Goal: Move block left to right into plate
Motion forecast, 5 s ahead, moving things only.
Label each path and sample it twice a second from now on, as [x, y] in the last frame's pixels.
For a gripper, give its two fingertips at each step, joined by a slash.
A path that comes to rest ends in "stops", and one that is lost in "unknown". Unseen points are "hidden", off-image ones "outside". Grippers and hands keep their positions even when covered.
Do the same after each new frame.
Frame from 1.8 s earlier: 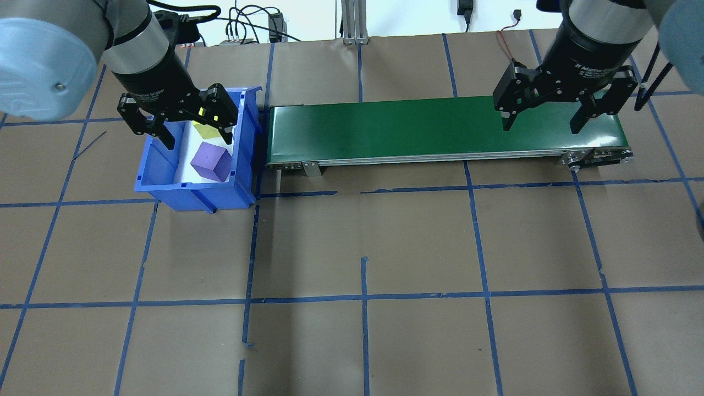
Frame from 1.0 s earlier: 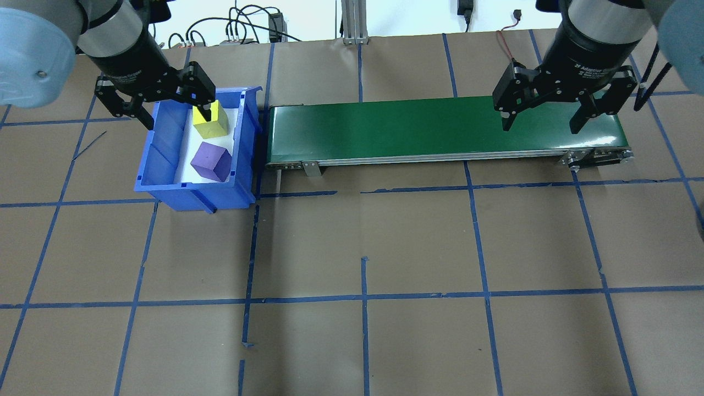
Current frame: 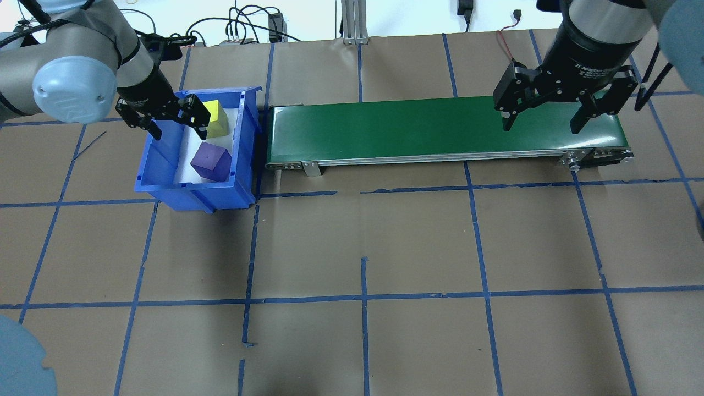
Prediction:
purple block: [211, 162] [211, 162] [211, 162] [211, 162] [209, 161] [204, 150] [214, 114] [235, 94] [275, 113] [297, 123] [310, 123]
left gripper: [158, 139]/[205, 137] [167, 146]/[209, 150] [175, 148]/[214, 156] [182, 152]/[218, 161] [186, 152]/[217, 161] [185, 143]/[211, 152] [194, 108]/[223, 117] [215, 88]/[246, 96] [256, 108]/[286, 115] [271, 112]/[305, 117] [248, 89]/[294, 91]

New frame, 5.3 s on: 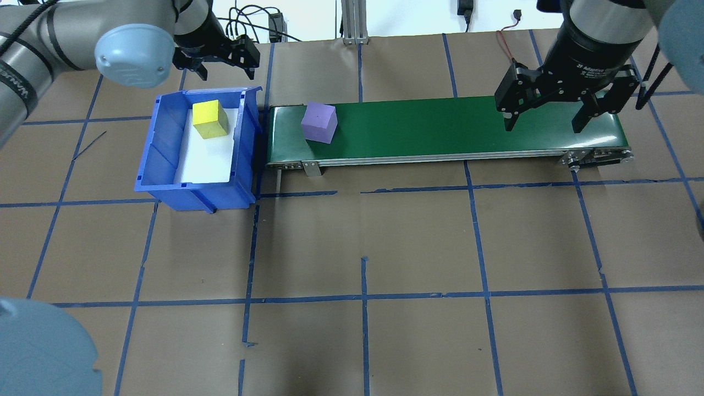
purple block: [319, 122] [334, 121] [348, 121] [364, 120] [378, 120] [394, 119] [408, 118] [423, 117] [437, 117] [453, 116] [469, 115]
yellow block: [210, 119] [210, 119] [210, 119] [210, 119] [209, 116] [207, 82] [262, 97] [286, 115] [303, 119] [320, 118] [335, 117]
left gripper: [205, 78]/[252, 77] [177, 89]/[222, 87] [177, 105]/[219, 102] [186, 116]/[224, 113] [189, 112]/[220, 113] [185, 74]/[220, 78] [242, 88]/[275, 92] [266, 108]/[300, 109] [254, 97]/[298, 94] [205, 107]/[262, 99] [173, 132]/[234, 122]
right gripper: [509, 130]/[576, 132] [509, 130]/[577, 132] [509, 130]/[577, 132] [509, 130]/[577, 132] [509, 130]/[577, 132] [509, 130]/[577, 132] [510, 129]/[578, 131] [550, 112]/[615, 120] [566, 91]/[620, 104] [550, 84]/[593, 98] [534, 86]/[573, 101]

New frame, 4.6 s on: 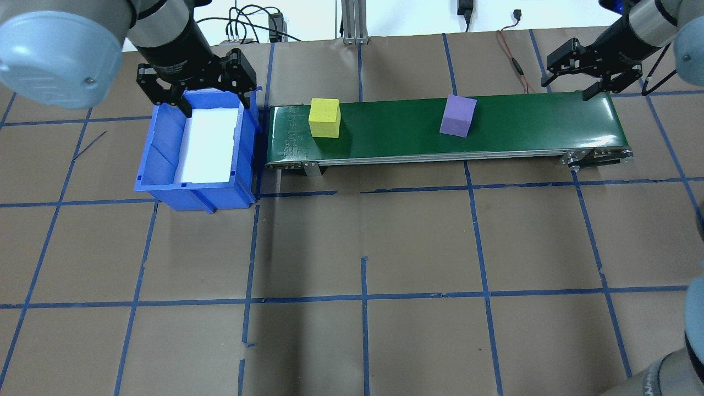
purple block: [458, 116] [472, 115] [487, 114] [502, 113] [518, 112] [531, 113] [552, 119] [624, 122] [670, 123] hidden hidden
yellow block: [324, 118] [338, 117] [353, 116] [368, 116] [383, 115] [398, 115] [413, 115] [428, 114] [443, 113] [457, 112] [472, 111]
left gripper: [188, 116]/[248, 107] [168, 137]/[230, 127] [166, 141]/[227, 130] stops
right gripper: [543, 85]/[584, 99] [531, 87]/[569, 102] [525, 87]/[562, 103] [519, 87]/[554, 105] [514, 89]/[547, 106] [520, 100]/[552, 109] [540, 111]/[573, 113] [610, 115]/[649, 113] [656, 117]/[699, 113] outside outside

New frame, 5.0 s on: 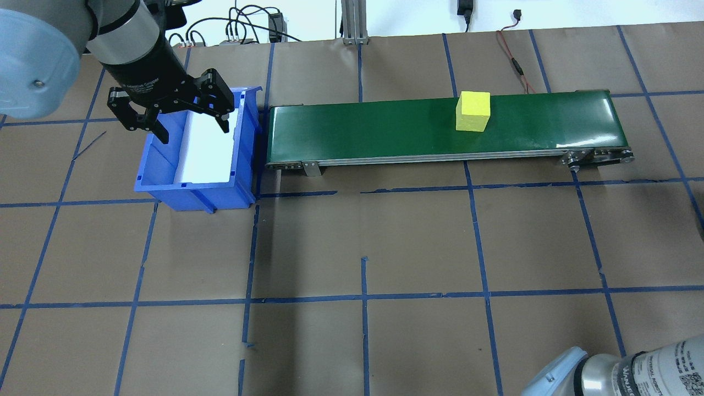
yellow block: [473, 111] [488, 110] [503, 109] [518, 109] [533, 108] [549, 109] [569, 111] [618, 112] [677, 178] hidden hidden
right gripper: outside outside outside [577, 80]/[611, 103] [548, 83]/[580, 103] [544, 95]/[576, 108] [556, 106]/[592, 108] [602, 109]/[645, 107] outside outside outside

